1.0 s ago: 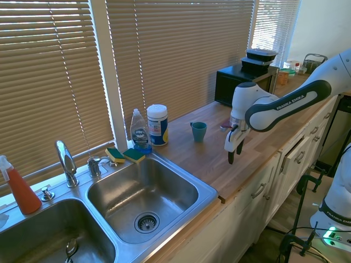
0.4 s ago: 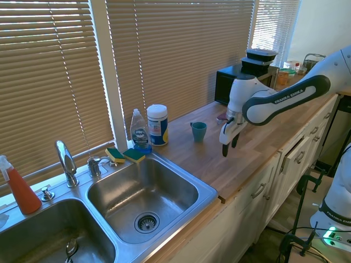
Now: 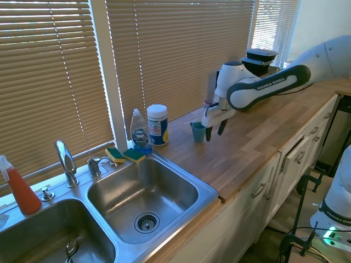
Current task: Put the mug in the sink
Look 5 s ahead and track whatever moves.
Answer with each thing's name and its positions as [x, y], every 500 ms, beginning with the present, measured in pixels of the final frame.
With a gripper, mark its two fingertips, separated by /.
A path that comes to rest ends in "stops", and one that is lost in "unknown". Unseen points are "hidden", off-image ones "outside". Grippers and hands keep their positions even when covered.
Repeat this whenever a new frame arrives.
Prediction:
teal mug: [199, 131] [199, 131] [199, 131] [199, 131] [199, 131] [198, 132] [198, 132] [196, 130] [190, 136] [177, 144] [168, 161]
gripper: [219, 136]/[208, 142] [207, 129]/[194, 132] [199, 127]/[185, 129] [194, 133]/[181, 135] [194, 135]/[183, 137] [193, 136]/[187, 137] [192, 136]/[191, 136] [190, 131]/[190, 131] [185, 139]/[185, 139] [173, 150]/[173, 150] [153, 174]/[153, 175]

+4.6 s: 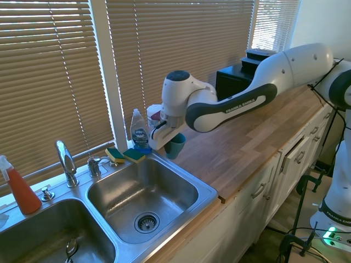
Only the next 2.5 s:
teal mug: [175, 146] [166, 164] [157, 183] [149, 200] stops
gripper: [167, 154]/[167, 154] [152, 180]/[151, 180] [145, 193]/[145, 193] [144, 208]/[144, 208] [145, 209]/[145, 210] [146, 203]/[142, 208]

